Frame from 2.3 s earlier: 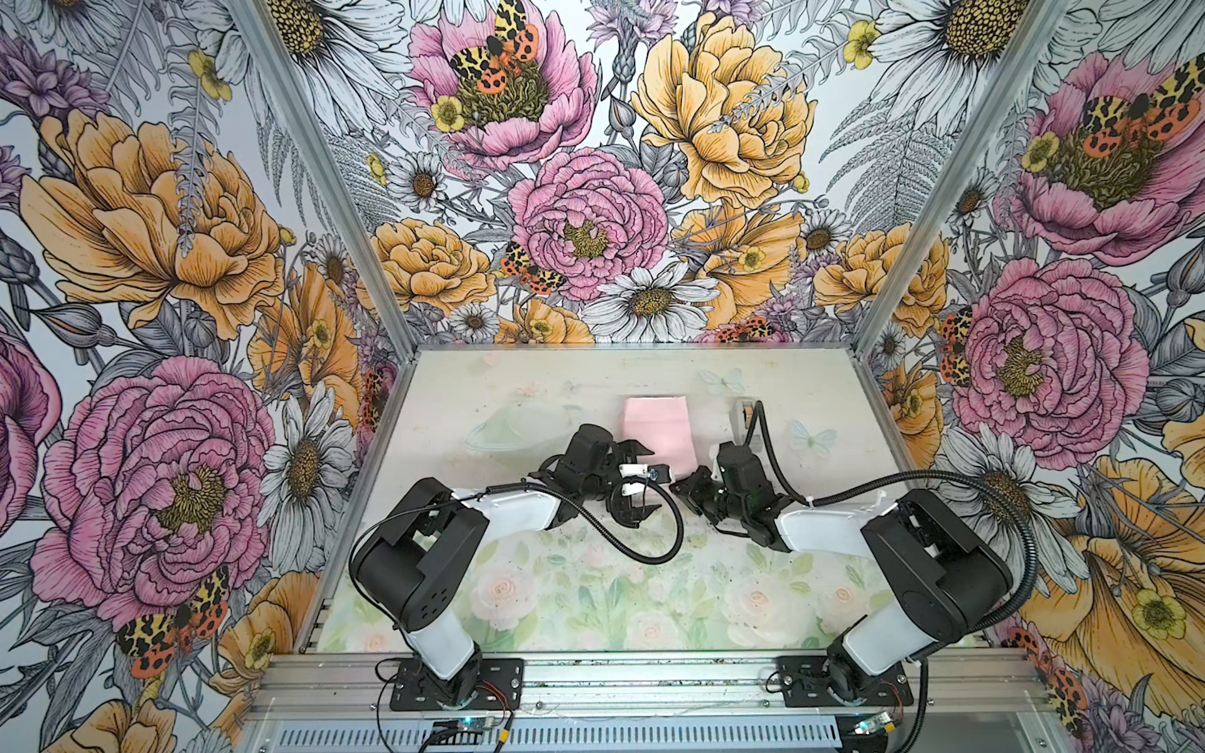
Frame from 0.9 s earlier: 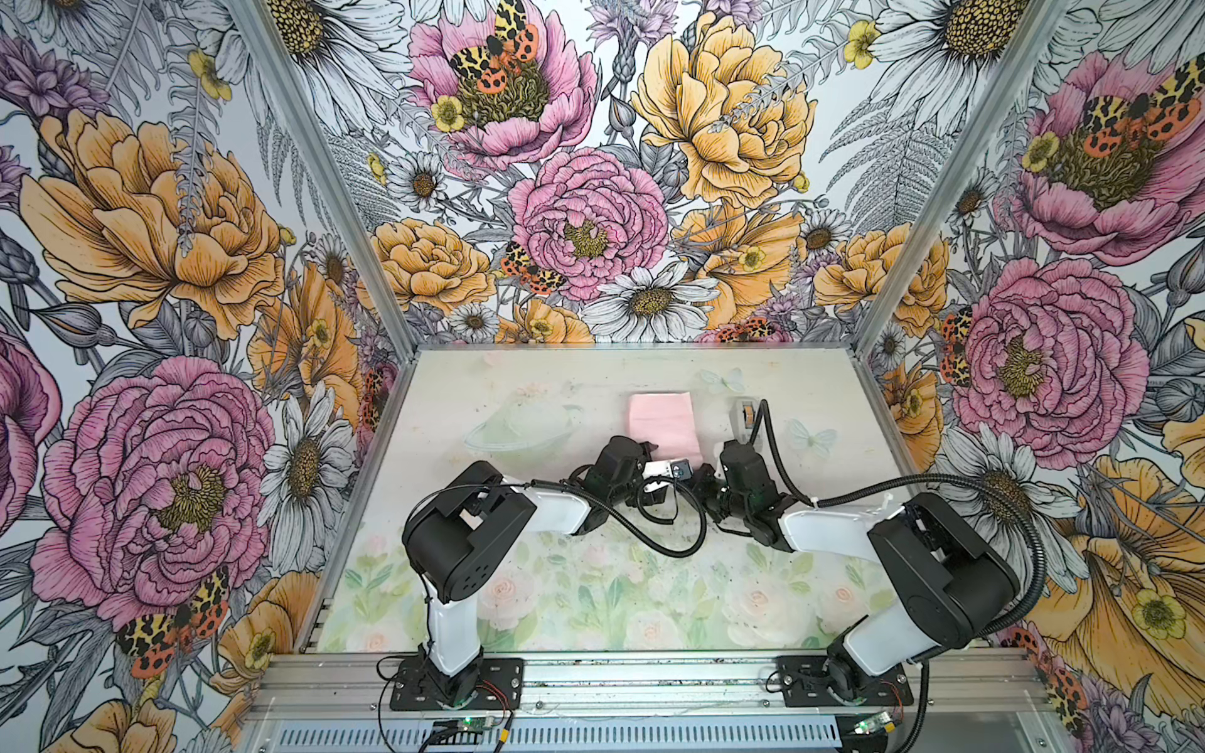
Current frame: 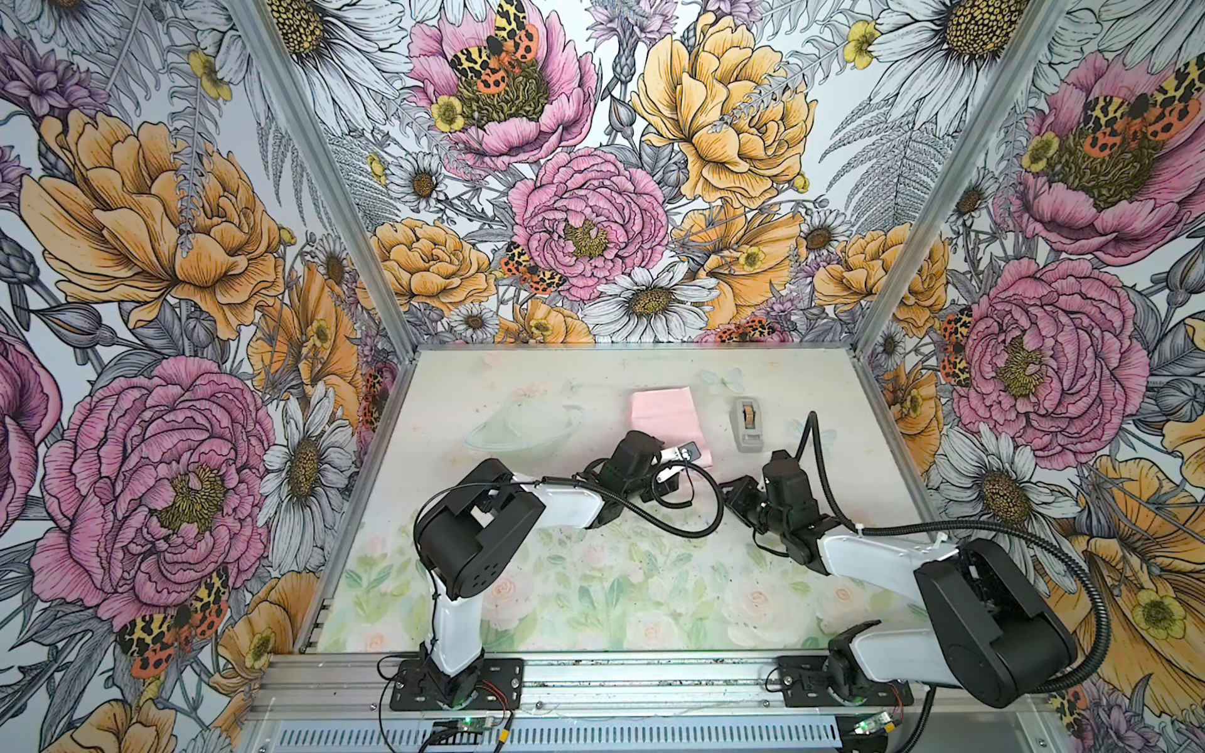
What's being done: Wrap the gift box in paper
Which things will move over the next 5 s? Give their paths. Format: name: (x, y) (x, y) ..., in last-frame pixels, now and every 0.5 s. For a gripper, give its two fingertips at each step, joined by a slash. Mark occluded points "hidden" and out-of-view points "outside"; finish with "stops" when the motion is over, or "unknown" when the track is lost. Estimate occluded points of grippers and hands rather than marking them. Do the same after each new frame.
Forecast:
robot's right gripper: (719, 487)/(726, 494) (715, 468)/(720, 472) (695, 486)/(695, 486) (687, 473)/(688, 473) (687, 470)/(687, 470) (686, 468)/(686, 468) (686, 468)/(686, 468) (685, 467)/(686, 468) (685, 467)/(685, 467) (686, 463)/(687, 464) (742, 444)/(746, 446)

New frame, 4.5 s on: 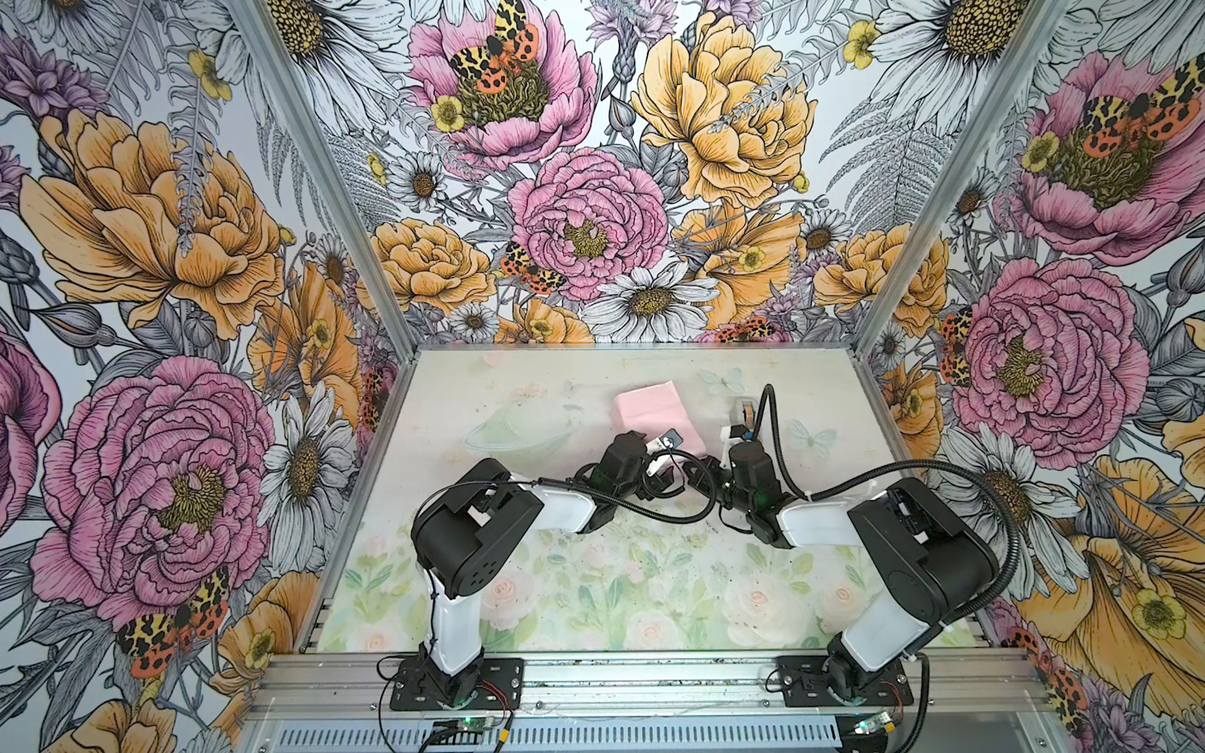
small piece of clear tape: hidden hidden hidden hidden hidden hidden hidden hidden (747, 427) (752, 445) (753, 453)
robot's right gripper: (686, 464)/(686, 465) (737, 445)/(740, 447) (771, 429)/(777, 433) (752, 423)/(758, 426) (747, 426)/(754, 429) (745, 425)/(750, 428) (747, 426)/(748, 428) (748, 427)/(748, 427) (748, 429)/(748, 429) (755, 452)/(755, 452) (753, 466)/(753, 466)

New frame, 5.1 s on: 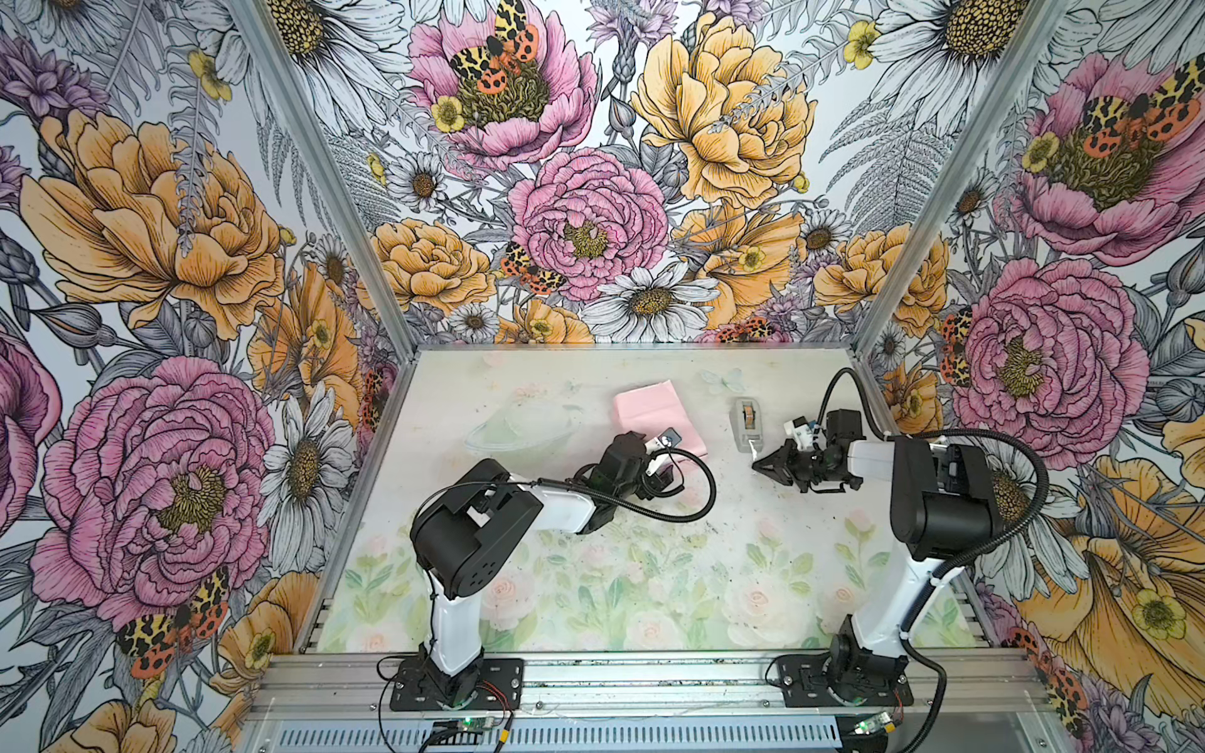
small piece of clear tape: (753, 454) (747, 445) (741, 436) (706, 454) (684, 467) stops
robot's right gripper: (754, 466)/(754, 466) (765, 467)/(765, 467) (763, 451)/(763, 451) (702, 463)/(702, 463) (681, 474)/(681, 474) stops

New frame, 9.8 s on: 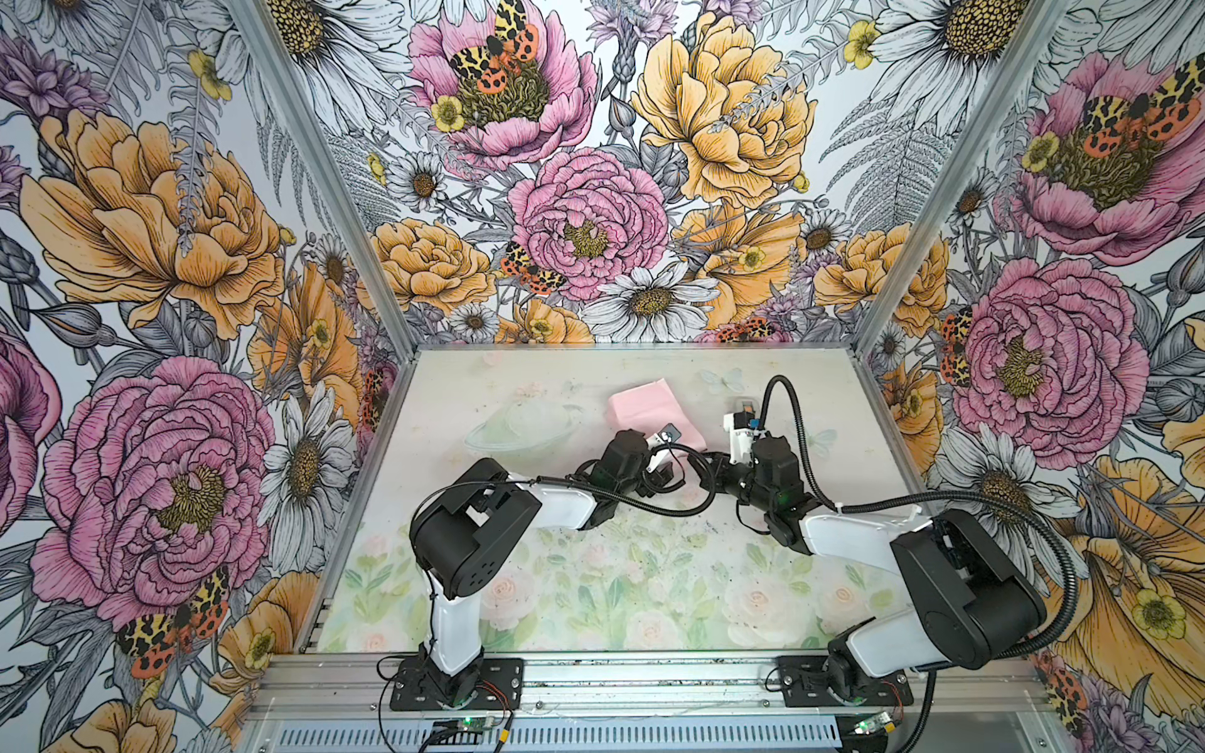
gift box in pink wrapping paper: (655, 425) (655, 425) (651, 428) (651, 431) (645, 434) (638, 439) (638, 439) (640, 438) (651, 435) (646, 440) (646, 449)
robot's left gripper: (644, 438)/(669, 465) (644, 437)/(668, 464) (631, 426)/(665, 456) (547, 437)/(594, 439) (530, 484)/(571, 476) (555, 475)/(591, 465) (586, 447)/(611, 435) (609, 450)/(627, 442) (621, 447)/(639, 445) (630, 463)/(652, 471) (625, 489)/(649, 504)
robot's right gripper: (689, 456)/(690, 457) (677, 452)/(677, 452) (693, 440)/(705, 441) (701, 415)/(725, 415) (673, 440)/(692, 442) (672, 443)/(694, 447) (659, 437)/(680, 444) (657, 435)/(668, 439) (670, 431)/(678, 432) (678, 434)/(685, 431) (686, 489)/(692, 485)

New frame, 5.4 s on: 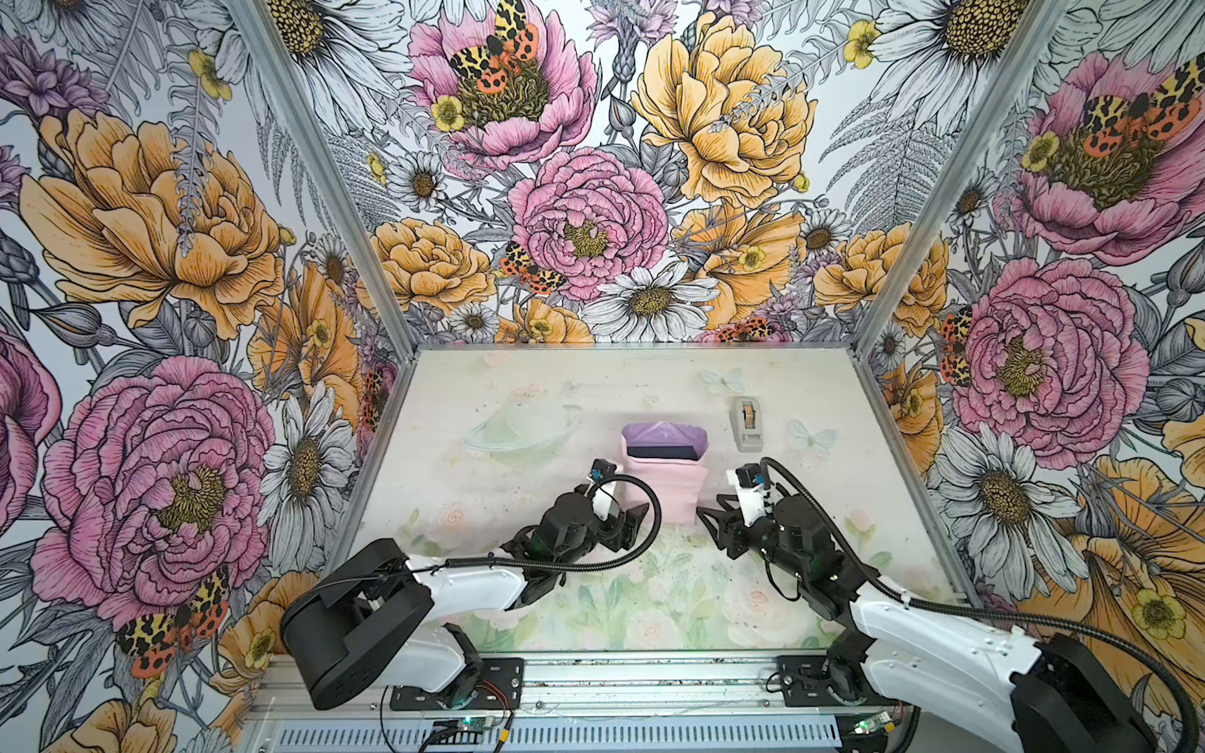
robot's left gripper: (613, 488)/(647, 506) (606, 475)/(638, 493) (617, 469)/(647, 488) (627, 458)/(655, 476) (629, 458)/(656, 473) (626, 457)/(655, 471) (625, 451)/(654, 465) (624, 446)/(653, 458) stops
robot's right gripper: (698, 510)/(717, 499) (699, 502)/(725, 486) (682, 483)/(705, 465) (677, 478)/(698, 460) (675, 470)/(696, 455) (676, 468)/(700, 456) (676, 466)/(700, 456) (674, 458)/(698, 450) (681, 456)/(705, 452) (683, 460)/(711, 456) (686, 464)/(707, 463)

